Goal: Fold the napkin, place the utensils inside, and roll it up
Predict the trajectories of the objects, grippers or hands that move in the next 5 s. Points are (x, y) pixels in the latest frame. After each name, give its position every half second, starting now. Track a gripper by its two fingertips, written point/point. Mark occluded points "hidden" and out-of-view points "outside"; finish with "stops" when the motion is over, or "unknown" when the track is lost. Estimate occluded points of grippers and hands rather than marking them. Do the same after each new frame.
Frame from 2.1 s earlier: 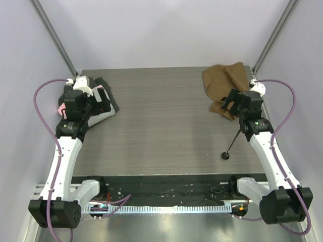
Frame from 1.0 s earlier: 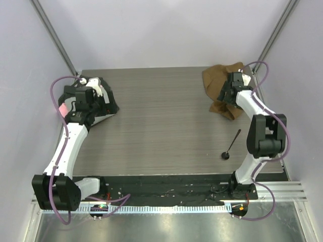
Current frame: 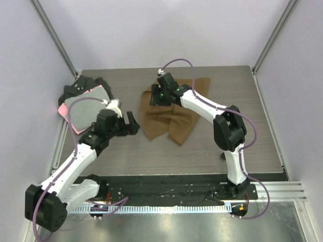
brown napkin: (173, 109) (163, 110) (161, 110) (161, 110) (161, 108) (159, 106) (158, 107) (157, 107) (157, 107) (157, 106) (157, 104)
robot's left gripper: (124, 128)/(139, 126) (127, 148)/(140, 144) (134, 140)/(144, 138) (139, 138)/(141, 138) (136, 141)/(136, 141) (121, 124)/(121, 124) (120, 131)/(121, 131) (121, 132)/(121, 132) (120, 131)/(120, 131) (120, 131)/(120, 131) (119, 127)/(119, 127)
robot's right gripper: (152, 104)/(160, 104) (182, 117)/(193, 118) (186, 128)/(197, 129) (171, 141)/(182, 140) (172, 141)/(175, 140) (192, 106)/(195, 106) (197, 128)/(209, 130) (193, 126)/(204, 128) (189, 120)/(199, 119) (184, 119)/(189, 117) (190, 118)/(190, 118)

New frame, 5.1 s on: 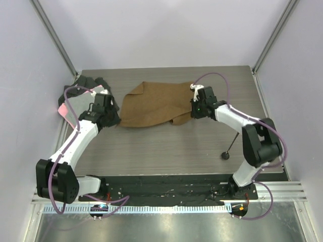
brown napkin: (157, 104) (158, 88) (157, 105) (158, 108) (163, 89) (168, 108) (173, 122) (176, 126) stops
robot's left gripper: (119, 121)/(119, 121) (101, 69)/(101, 69) (89, 70)/(89, 70) (110, 73)/(110, 73) (97, 78)/(97, 78) (111, 61)/(112, 61) (128, 90)/(139, 84) (118, 74)/(132, 67) (114, 97)/(129, 92) (112, 93)/(128, 88) (112, 93)/(128, 88)
robot's right gripper: (193, 115)/(193, 115) (215, 79)/(215, 79) (234, 74)/(234, 74) (225, 73)/(225, 73) (236, 78)/(236, 77) (237, 58)/(237, 58) (208, 82)/(217, 82) (210, 87)/(223, 89) (211, 117)/(222, 121) (190, 131)/(201, 133) (181, 131)/(192, 132)

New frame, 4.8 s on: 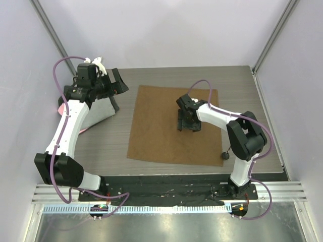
brown napkin: (176, 126) (174, 124) (171, 122) (168, 120) (166, 118) (166, 118) (166, 118) (166, 118) (169, 117) (180, 124) (181, 125)
robot's right gripper: (182, 130)/(194, 131) (178, 129)/(190, 130) (171, 122)/(182, 123) (183, 122)/(193, 124) (204, 154)/(213, 157) (209, 150)/(215, 153) (209, 153)/(214, 155) (211, 153)/(211, 153) (216, 144)/(216, 144) (230, 137)/(230, 137) (224, 129)/(224, 129)

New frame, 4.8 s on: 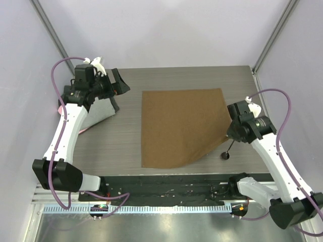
brown napkin: (183, 127) (178, 123) (173, 120) (171, 118) (169, 117) (167, 115) stops
robot's left gripper: (114, 92)/(130, 88) (115, 92)/(130, 88) (116, 94)/(131, 90) (116, 94)/(131, 90) (116, 94)/(131, 90) (116, 94)/(131, 90) (116, 94)/(131, 90) (116, 94)/(131, 90) (116, 94)/(131, 90) (134, 103)/(150, 102) (133, 108)/(148, 107)
robot's right gripper: (232, 136)/(232, 136) (196, 112)/(196, 112) (164, 104)/(164, 104) (151, 96)/(151, 96) (147, 94)/(147, 94) (144, 90)/(144, 90) (141, 88)/(141, 88) (139, 87)/(139, 87) (136, 88)/(144, 91) (187, 78)/(198, 83) (228, 133)/(237, 139)

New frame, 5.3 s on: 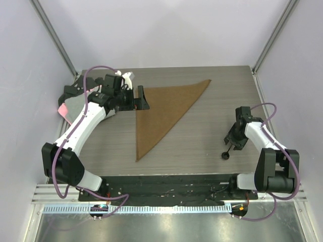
black spoon: (231, 145) (230, 144) (228, 142) (211, 129) (188, 114) (179, 110) (176, 110) stops
robot's right gripper: (227, 144)/(234, 149) (228, 147)/(230, 148) (227, 146)/(227, 146) (208, 131)/(208, 131) (180, 113)/(180, 113) (175, 112)/(175, 112) (175, 115)/(175, 115) (173, 114)/(174, 116) (171, 109)/(175, 112) (192, 95)/(198, 100) (202, 94)/(208, 99)

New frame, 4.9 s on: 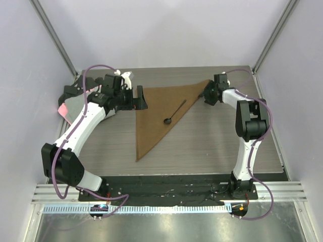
black spoon: (175, 112) (175, 112) (175, 112) (175, 112) (175, 112) (175, 112) (175, 112) (177, 117) (182, 121) stops
robot's right gripper: (199, 96)/(205, 101) (205, 88)/(210, 93) (204, 84)/(209, 89) (205, 85)/(208, 88) (205, 84)/(207, 86) (207, 86)/(207, 86) (207, 87)/(207, 87) (222, 102)/(222, 102) (230, 113)/(230, 113) (229, 111)/(229, 111) (210, 103)/(210, 103)

